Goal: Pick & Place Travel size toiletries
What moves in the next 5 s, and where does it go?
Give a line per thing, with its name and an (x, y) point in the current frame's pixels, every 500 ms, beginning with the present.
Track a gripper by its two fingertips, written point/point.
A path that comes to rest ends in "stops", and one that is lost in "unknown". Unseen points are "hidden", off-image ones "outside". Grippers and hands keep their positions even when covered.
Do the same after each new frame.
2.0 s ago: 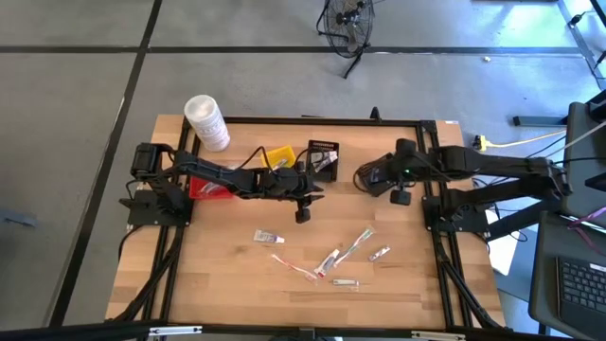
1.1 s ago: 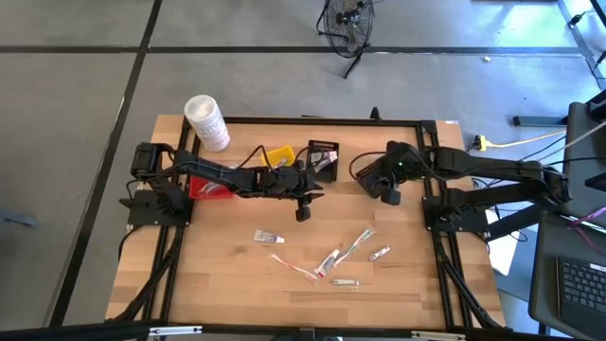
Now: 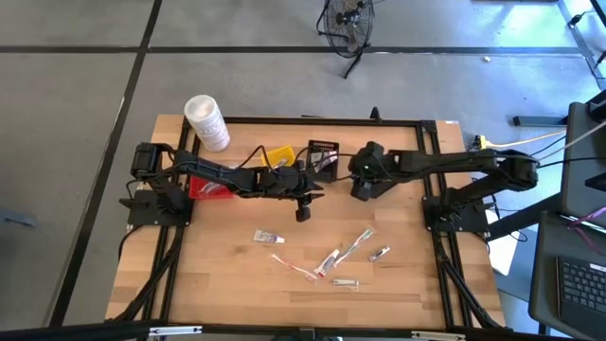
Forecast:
robot's left gripper: (323, 190)/(323, 194) (323, 190)/(323, 194) (322, 191)/(323, 195) (322, 191)/(323, 195) (322, 191)/(323, 195) (313, 216)/(313, 219) (297, 234)/(297, 238) (301, 246)/(301, 250) (299, 259)/(298, 263) (299, 268)/(298, 272) (298, 268)/(298, 269)
robot's right gripper: (351, 177)/(355, 166) (353, 168)/(354, 165) (372, 168)/(374, 164) (372, 176)/(373, 168) (348, 194)/(347, 182) (347, 218)/(344, 208) (342, 239)/(337, 225) (341, 239)/(337, 228) (342, 242)/(338, 233) stops

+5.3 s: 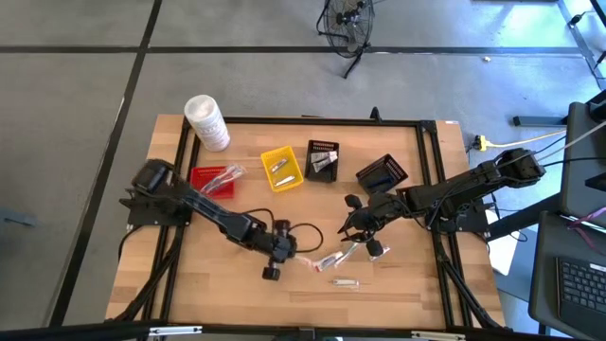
wrapped red toothbrush: (293, 258) (257, 210) (233, 185) (225, 179) stops
robot's left gripper: (293, 256)/(292, 257) (260, 200)/(260, 200) (239, 186)/(239, 186) (233, 182)/(233, 182) (230, 177)/(232, 179) (227, 169)/(231, 173) (250, 184)/(252, 189) (259, 194)/(260, 199) (262, 203)/(262, 209) (263, 199)/(264, 205) (267, 194)/(267, 200)
robot's right gripper: (341, 241)/(338, 234) (341, 240)/(338, 234) (340, 239)/(339, 235) (341, 240)/(339, 235) (340, 238)/(338, 234) (338, 234)/(336, 227) (336, 237)/(333, 224) (346, 262)/(342, 251) (344, 281)/(340, 270) (340, 283)/(338, 272) (337, 287)/(337, 276)

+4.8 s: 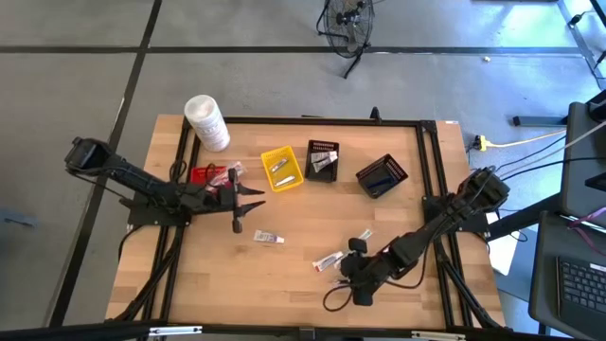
small slim silver tube: (346, 282) hidden hidden (318, 209) (315, 206) (309, 201) (308, 200) (307, 200) (303, 189) hidden hidden
robot's left gripper: (265, 194)/(266, 201) (267, 192)/(268, 198) (267, 192)/(268, 198) (273, 200)/(273, 206) (295, 195)/(298, 204) (311, 191)/(315, 202) (313, 197)/(316, 207) (314, 196)/(315, 200) (302, 175)/(303, 177) (282, 163)/(285, 166) (289, 161)/(293, 166)
robot's right gripper: (341, 281)/(340, 270) (337, 285)/(336, 275) (335, 278)/(335, 274) (322, 230)/(321, 227) (309, 203)/(309, 199) (302, 204)/(301, 201) (301, 204)/(301, 200) (302, 203)/(301, 199) (320, 200)/(320, 186) (324, 207)/(324, 192) (324, 208)/(324, 196)

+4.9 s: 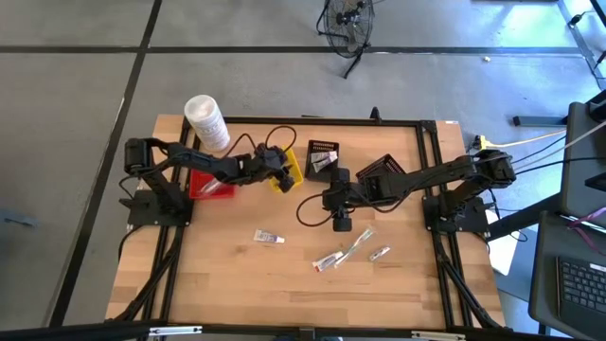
robot's left gripper: (288, 161)/(292, 166) (306, 175)/(308, 181) (306, 213)/(306, 220) (283, 239)/(282, 249) (273, 233)/(272, 244) (271, 236)/(271, 241) (290, 225)/(291, 227) (327, 167)/(328, 169) (342, 162)/(342, 165) (341, 158)/(342, 165) (326, 176)/(326, 183)
robot's right gripper: (324, 208)/(324, 196) (334, 217)/(333, 208) (360, 239)/(359, 232) (349, 242)/(348, 235) (347, 243)/(345, 236) (347, 243)/(345, 236) (347, 243)/(345, 236) (346, 243)/(343, 236) (346, 243)/(344, 236) (346, 243)/(343, 236) (347, 248)/(345, 242)

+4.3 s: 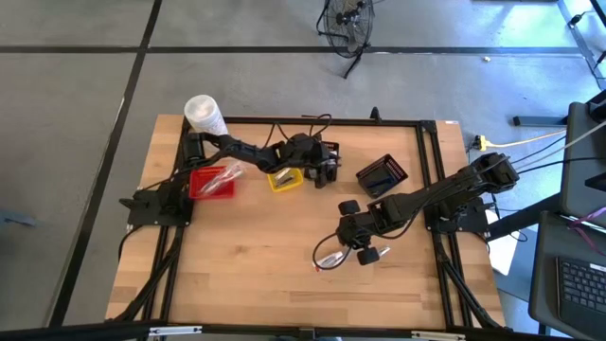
wrapped green toothbrush: (354, 246) (354, 246) (354, 246) (354, 246) (354, 246) (354, 246) (354, 246) (351, 245) (346, 238) (340, 230) (335, 224)
red and white toothpaste tube: (328, 261) (328, 261) (328, 261) (328, 261) (328, 261) (328, 261) (328, 261) (326, 260) (324, 256) (321, 252) (319, 250)
robot's left gripper: (340, 160)/(340, 166) (338, 163)/(338, 169) (317, 209)/(316, 216) (308, 210)/(308, 217) (305, 206)/(306, 213) (307, 201)/(309, 208) (308, 201)/(309, 208) (308, 201)/(309, 208) (318, 202)/(320, 209) (325, 216)/(326, 222) (331, 219)/(332, 225)
robot's right gripper: (346, 243)/(343, 236) (346, 244)/(344, 237) (351, 257)/(348, 250) (387, 251)/(385, 245) (386, 255)/(384, 248) (356, 244)/(354, 237) (352, 250)/(349, 239) (352, 251)/(350, 243) (347, 246)/(346, 243) (339, 228)/(339, 227) (339, 224)/(339, 224)

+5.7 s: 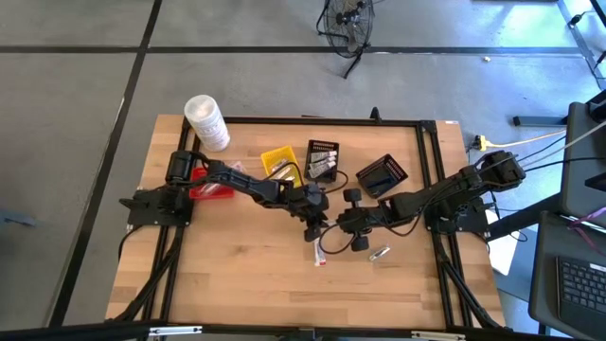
wrapped green toothbrush: (332, 222) (331, 222) (300, 204) (270, 187) (248, 176) (240, 176) (232, 175) stops
robot's left gripper: (327, 221)/(328, 226) (327, 222)/(328, 223) (315, 214)/(315, 214) (256, 180)/(256, 180) (226, 182)/(226, 182) (212, 185)/(212, 185) (213, 184)/(213, 184) (220, 186)/(222, 187) (224, 180)/(228, 184) (258, 180)/(261, 186) (292, 207)/(293, 215)
robot's right gripper: (337, 221)/(337, 221) (335, 220)/(335, 219) (335, 225)/(334, 216) (334, 228)/(333, 216) (334, 229)/(333, 220) (334, 229)/(333, 220) (333, 230)/(332, 220) (333, 229)/(332, 220) (333, 230)/(332, 220) stops

